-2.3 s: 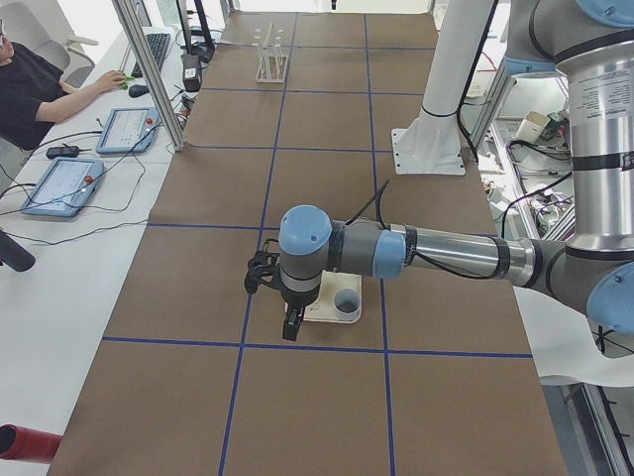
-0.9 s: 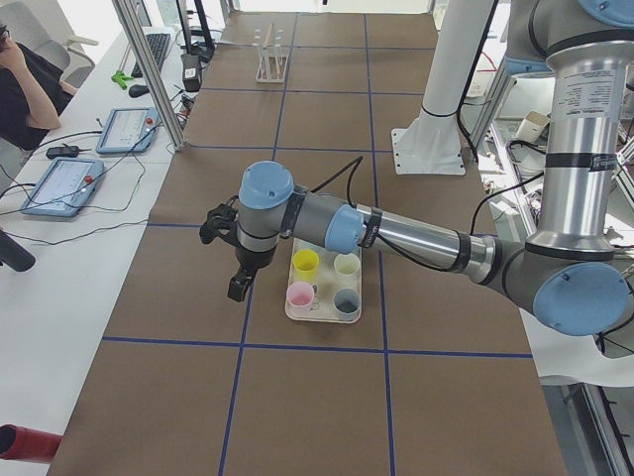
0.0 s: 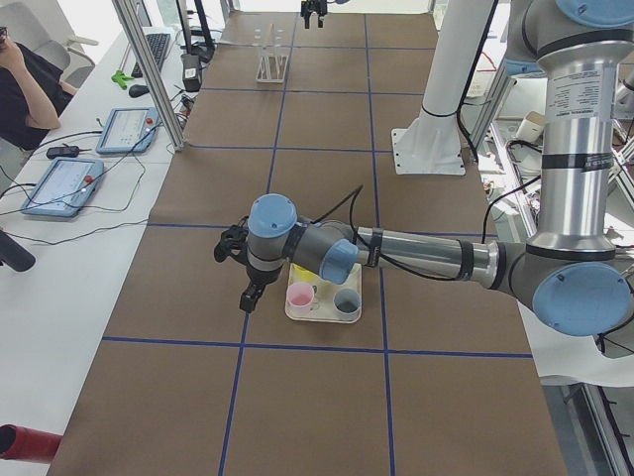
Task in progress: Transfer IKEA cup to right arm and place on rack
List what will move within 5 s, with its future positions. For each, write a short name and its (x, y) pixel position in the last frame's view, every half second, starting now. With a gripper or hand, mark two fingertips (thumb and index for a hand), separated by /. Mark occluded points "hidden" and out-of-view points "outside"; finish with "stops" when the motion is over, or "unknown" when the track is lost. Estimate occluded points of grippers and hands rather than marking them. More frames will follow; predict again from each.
robot's left gripper: (250, 307)/(268, 278) (268, 327)/(281, 296) (280, 321)/(289, 290) (289, 321)/(296, 291) (290, 323)/(298, 295) (295, 315)/(299, 301) (297, 311)/(299, 303) (297, 305)/(297, 304) (292, 299)/(292, 298) (279, 269)/(279, 269) (278, 198)/(278, 198)
robot's right gripper: (321, 26)/(308, 28) (319, 41)/(306, 42) (320, 60)/(304, 59) (325, 70)/(307, 69) (329, 79)/(310, 77) (329, 80)/(311, 77) (330, 80)/(311, 77) (331, 78)/(311, 76) (334, 80)/(314, 78) (342, 84)/(321, 83) (345, 90)/(323, 90)

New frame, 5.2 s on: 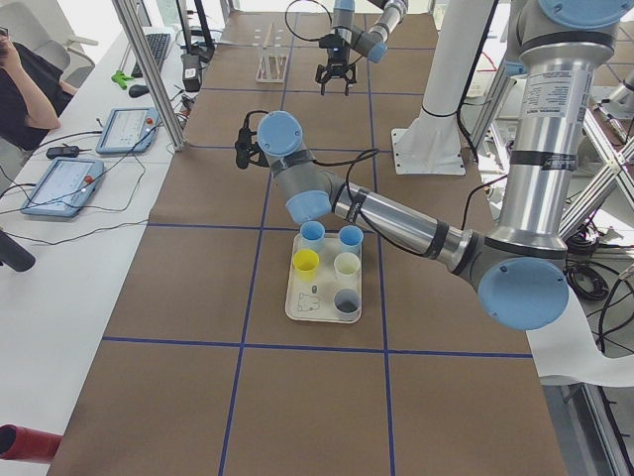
pink cup: hidden hidden hidden hidden hidden (332, 93) (333, 93) (333, 93) (328, 91) (317, 88) (304, 82)
hand on the left: (1, 45)/(4, 37) (1, 44)/(3, 36) (1, 42)/(3, 31) (17, 53)/(20, 45) (40, 72)/(46, 67) (63, 90)/(71, 90) (68, 95)/(77, 95) (66, 95)/(75, 94) stops
robot's left gripper: (286, 169)/(286, 169) (296, 136)/(296, 135) (310, 111)/(310, 111) (321, 99)/(321, 99) (329, 102)/(329, 101) (332, 104)/(332, 104) (334, 105)/(334, 105) (335, 105)/(334, 104) (335, 108)/(334, 98) (325, 121)/(322, 94) (306, 135)/(304, 109)
robot's right gripper: (346, 94)/(324, 94) (349, 100)/(326, 99) (349, 101)/(326, 101) (349, 100)/(326, 99) (348, 99)/(325, 98) (348, 98)/(325, 97) (347, 99)/(325, 97) (344, 100)/(327, 99) (344, 99)/(327, 98) (340, 98)/(323, 97) (315, 93)/(300, 88)

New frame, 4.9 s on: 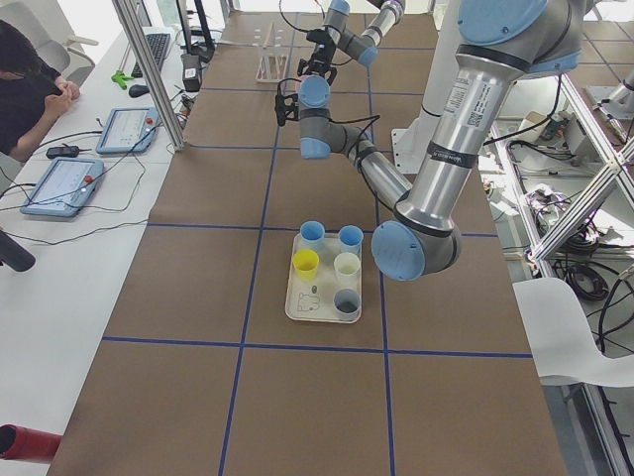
pink cup: (307, 84) (280, 67) hidden hidden hidden hidden (244, 17) (246, 21) (250, 25) (253, 30) (255, 34)
robot's left gripper: (309, 133)/(306, 107) (284, 151)/(289, 127) (265, 190)/(277, 168) (264, 197)/(277, 175) stops
robot's right gripper: (318, 94)/(303, 90) (291, 80)/(276, 72) (264, 42)/(250, 32) (253, 7)/(240, 2) outside (244, 7)/(234, 8) (245, 8)/(236, 9) (247, 16)/(237, 17) (251, 20)/(241, 22) (254, 21)/(245, 23) (256, 25)/(247, 27)

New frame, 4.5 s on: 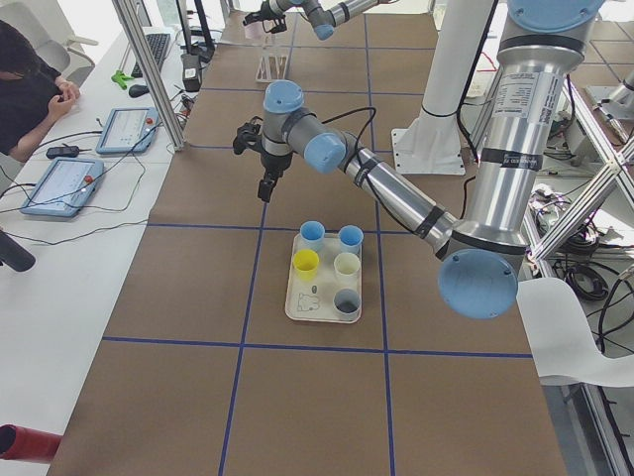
pink cup: (253, 30) (255, 34) (256, 38) (257, 40) stops
hand on the left: (64, 96)/(74, 96) (64, 96)/(74, 93) (64, 96)/(73, 92) (54, 81)/(59, 78) (38, 59)/(38, 56) (27, 48)/(25, 43) (23, 54)/(27, 46) (20, 60)/(29, 49) stops
hand on the right: (58, 83)/(67, 92) (58, 81)/(70, 85) (65, 71)/(78, 73) (72, 61)/(84, 64) (76, 53)/(88, 57) (73, 51)/(85, 56) (58, 59)/(69, 67) (43, 67)/(54, 78) (45, 73)/(56, 86) (47, 80)/(57, 94) outside
robot's left gripper: (266, 200)/(279, 177) (266, 201)/(278, 178) (266, 202)/(278, 179) (266, 202)/(278, 179) (266, 202)/(278, 179) (266, 202)/(278, 179) (266, 202)/(278, 179) (265, 203)/(278, 180) (266, 229)/(280, 207) (271, 268)/(284, 243) (281, 286)/(290, 259)
robot's right gripper: (254, 21)/(245, 23) (256, 25)/(247, 27) (258, 28)/(249, 31) (259, 30)/(250, 33) (259, 30)/(250, 34) (259, 30)/(250, 34) (258, 29)/(248, 33) (259, 26)/(247, 24) (272, 41)/(258, 30) (288, 59)/(271, 47) (295, 69)/(279, 58)

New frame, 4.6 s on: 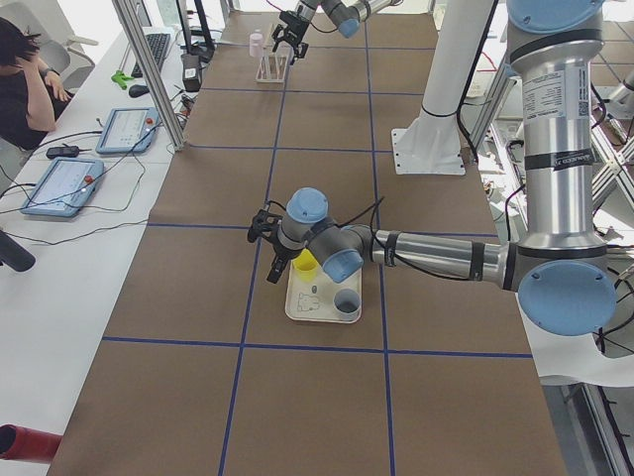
yellow cup: (306, 265) (305, 265) (303, 265) (302, 265) (303, 263) (299, 246) (293, 223) (288, 206) hidden hidden hidden
hand on the left: (23, 61)/(31, 52) (19, 57)/(26, 47) (16, 53)/(22, 43) (12, 48)/(17, 38) (5, 46)/(13, 35) (2, 45)/(9, 35) (2, 47)/(5, 37) (1, 47)/(2, 38) (0, 46)/(3, 36) stops
robot's left gripper: (272, 278)/(284, 252) (286, 285)/(294, 259) (294, 284)/(300, 259) (298, 273)/(299, 269) (300, 269)/(300, 269) (300, 262)/(300, 262) (295, 242)/(295, 241) (282, 200)/(282, 199) (283, 146)/(283, 145) (300, 118)/(300, 117) (306, 105)/(306, 105)
robot's right gripper: (291, 64)/(275, 52) (296, 70)/(280, 59) (296, 70)/(280, 59) (296, 71)/(280, 60) (296, 72)/(280, 60) (298, 74)/(281, 63) (304, 85)/(287, 75) (310, 95)/(292, 86) (315, 106)/(296, 97) (321, 111)/(300, 103) (326, 113)/(306, 105)

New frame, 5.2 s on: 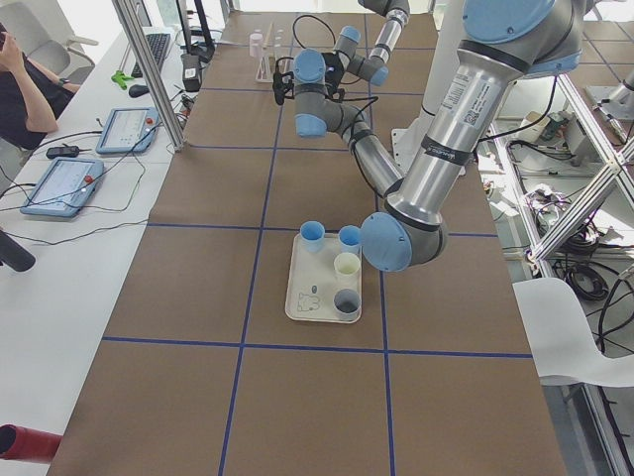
yellow cup: hidden hidden hidden hidden hidden hidden hidden hidden (269, 56) (264, 45) (255, 28)
hand on the left: (1, 44)/(5, 33) (16, 44)/(20, 34) (30, 45)/(36, 36) (44, 46)/(50, 38) (44, 46)/(50, 38) outside outside outside outside outside outside
robot's left gripper: (309, 102)/(309, 102) (313, 102)/(313, 101) (312, 107)/(312, 107) (315, 109)/(315, 109) (315, 109)/(315, 109) (316, 110)/(315, 105) (310, 121)/(308, 96) (292, 144)/(293, 120) (276, 185)/(284, 162) (261, 221)/(275, 198) (265, 227)/(279, 203)
robot's right gripper: (327, 113)/(306, 105) (327, 112)/(307, 105) (327, 111)/(307, 104) (327, 111)/(307, 104) (325, 112)/(309, 106) (324, 112)/(309, 107) (322, 111)/(307, 106) (302, 106)/(289, 98) (282, 79)/(269, 69) (262, 33)/(249, 25) (250, 5)/(239, 4)

